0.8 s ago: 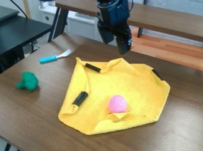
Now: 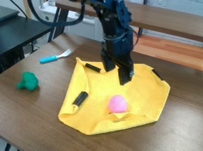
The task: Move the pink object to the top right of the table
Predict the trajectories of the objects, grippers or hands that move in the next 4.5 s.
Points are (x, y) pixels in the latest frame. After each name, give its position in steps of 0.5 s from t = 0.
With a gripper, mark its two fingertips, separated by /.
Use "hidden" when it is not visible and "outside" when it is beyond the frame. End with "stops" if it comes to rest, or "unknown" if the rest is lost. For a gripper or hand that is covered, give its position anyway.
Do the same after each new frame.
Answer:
pink ball: (118, 104) (118, 104) (118, 104) (118, 104) (125, 95) (135, 83) (158, 93) (181, 105) (188, 105) (193, 106)
black robot gripper: (109, 70)/(124, 84) (107, 82)/(121, 98) (105, 92)/(118, 108) (106, 99)/(118, 113) (114, 92)/(125, 105) (123, 81)/(135, 93) (147, 90)/(160, 103) (170, 102)/(184, 115) (177, 103)/(191, 116) (182, 103)/(196, 116)

